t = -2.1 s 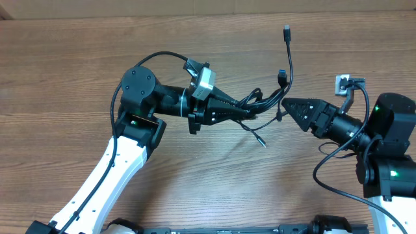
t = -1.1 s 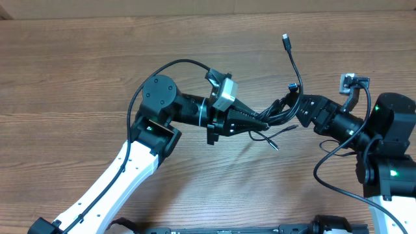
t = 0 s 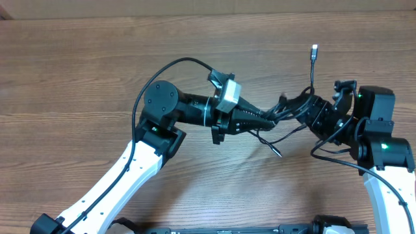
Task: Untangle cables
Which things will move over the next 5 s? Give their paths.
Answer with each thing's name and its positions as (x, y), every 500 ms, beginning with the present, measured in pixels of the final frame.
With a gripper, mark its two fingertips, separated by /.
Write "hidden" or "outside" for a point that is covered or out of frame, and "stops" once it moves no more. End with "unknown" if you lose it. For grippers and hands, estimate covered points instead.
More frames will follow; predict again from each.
tangled black cables: (289, 113) (278, 98) (281, 113) (276, 108) (272, 102) (272, 98) (279, 98) (286, 97) (290, 99) (293, 101) (289, 100)
robot's left gripper: (271, 122)/(271, 122) (261, 107)/(261, 107) (255, 129)/(255, 129) (253, 135)/(253, 136) (246, 121)/(246, 121) (246, 106)/(246, 107) (266, 111)/(266, 111) (271, 111)/(271, 112) (276, 114)/(276, 114) (280, 119)/(280, 119) (280, 121)/(280, 121)
robot's right gripper: (287, 104)/(301, 116) (285, 108)/(298, 119) (285, 107)/(297, 109) (285, 108)/(298, 109) (284, 111)/(297, 113) (283, 107)/(294, 106) (283, 106)/(291, 104) (285, 106)/(289, 105) stops

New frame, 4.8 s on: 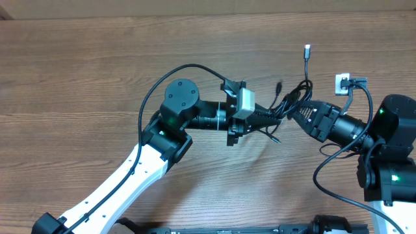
tangled black cables: (292, 101) (286, 97) (279, 93) (265, 93) (260, 79) (267, 61) (274, 72) (286, 79) (285, 77) (282, 74) (266, 69)
robot's left gripper: (280, 121)/(280, 121) (279, 117)/(279, 117) (257, 96)/(257, 97) (241, 83)/(241, 83) (227, 71)/(227, 71) (230, 64)/(230, 64) (244, 74)/(244, 74) (255, 83)/(255, 83) (254, 79)/(254, 79) (253, 74)/(253, 74) (232, 57)/(232, 58)
robot's right gripper: (285, 104)/(286, 104) (285, 105)/(285, 105) (283, 102)/(283, 102) (282, 107)/(282, 107) (280, 119)/(280, 119) (284, 123)/(276, 111) (280, 104)/(274, 100) (279, 94)/(278, 92) (279, 91)/(279, 91) (278, 92)/(278, 92) (277, 103)/(277, 103)

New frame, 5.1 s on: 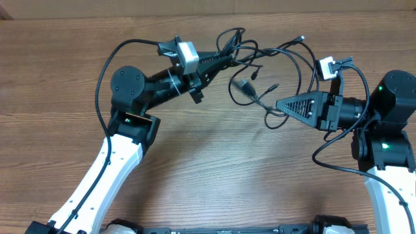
tangled black cables: (263, 68) (254, 68) (240, 62) (250, 79) (265, 90) (279, 100) (289, 106) (284, 117) (261, 99) (260, 98) (268, 105)
robot's left gripper: (228, 55)/(229, 55) (218, 49)/(218, 49) (214, 50)/(214, 50) (234, 72)/(234, 72) (248, 81)/(248, 81) (267, 93)/(267, 94) (283, 112)/(283, 112) (273, 115)/(273, 115) (249, 91)/(249, 91) (248, 98)/(248, 98) (258, 108)/(258, 111)
robot's right gripper: (276, 105)/(276, 105) (277, 110)/(275, 108) (280, 107)/(274, 102) (278, 93)/(278, 91) (276, 93)/(287, 96) (278, 93)/(293, 98) (290, 92)/(313, 103) (307, 102)/(334, 118) (290, 110)/(315, 123) (270, 113)/(280, 109) (274, 114)/(273, 106)

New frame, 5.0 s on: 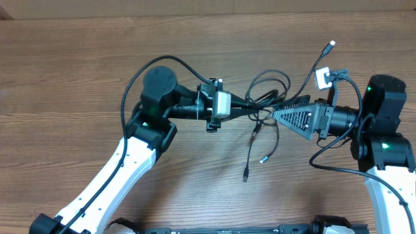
tangled black cables: (268, 105) (271, 112) (274, 116) (277, 112) (277, 103) (279, 103) (281, 103) (280, 103) (278, 103) (275, 104) (263, 99)
robot's left gripper: (258, 108)/(258, 111) (264, 113)/(264, 114) (275, 121)/(273, 129) (271, 114)/(270, 122) (242, 79)/(245, 96) (263, 93)/(263, 115) (263, 83)/(266, 117) (261, 84)/(267, 101) (266, 87)/(270, 91) (268, 90)/(268, 90) (253, 74)/(253, 74)
robot's right gripper: (274, 114)/(273, 106) (277, 106)/(273, 105) (275, 105)/(275, 105) (276, 103)/(275, 103) (279, 95)/(279, 94) (279, 104)/(279, 103) (279, 104)/(279, 103) (278, 104)/(278, 103) (269, 111)/(269, 110) (269, 112)/(268, 109) (272, 125)/(264, 99)

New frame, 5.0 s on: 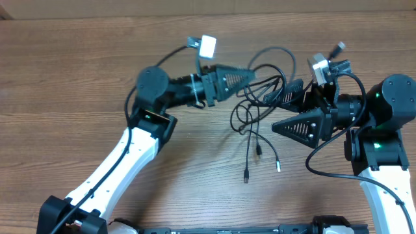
tangled black cables: (263, 99) (250, 103) (244, 110) (233, 106) (225, 110) (217, 112) (207, 107) (198, 106) (196, 117) stops
robot's left gripper: (253, 74)/(253, 74) (248, 73)/(248, 73) (247, 77)/(247, 77) (231, 64)/(231, 64) (226, 67)/(226, 67) (204, 78)/(204, 78) (175, 51)/(175, 51) (131, 26)/(173, 39) (126, 68)/(168, 77) (137, 97)/(174, 99) (170, 108)/(203, 116)
robot's right gripper: (272, 125)/(264, 99) (268, 110)/(261, 94) (263, 88)/(265, 93) (274, 89)/(286, 102) (286, 91)/(303, 103) (291, 99)/(311, 111) (294, 103)/(317, 116) (295, 104)/(318, 116) (294, 105)/(317, 117) (289, 105)/(311, 119) (287, 104)/(309, 119)

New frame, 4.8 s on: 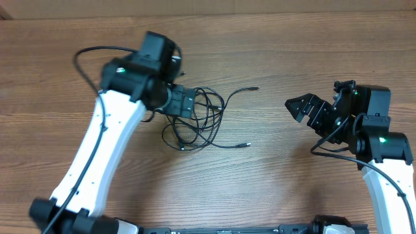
tangled black cables: (196, 117) (196, 117) (196, 117) (196, 117) (196, 117) (196, 117) (196, 117) (195, 118) (195, 119) (215, 115) (229, 116)
robot's left gripper: (156, 103)/(191, 108) (170, 102)/(203, 107) (142, 98)/(174, 93) (142, 98)/(175, 93) (139, 99)/(172, 93) (138, 100)/(171, 95) (138, 100)/(171, 95) (138, 99)/(171, 93) (138, 101)/(171, 96) (140, 103)/(173, 97) (151, 107)/(183, 101)
robot's right gripper: (288, 104)/(309, 119) (287, 103)/(309, 116) (253, 99)/(275, 104) (219, 107)/(238, 107) (208, 112)/(224, 110) (211, 106)/(227, 104) (209, 105)/(226, 103) (205, 109)/(215, 107) (213, 114)/(213, 114) (232, 73)/(232, 73) (257, 67)/(257, 67)

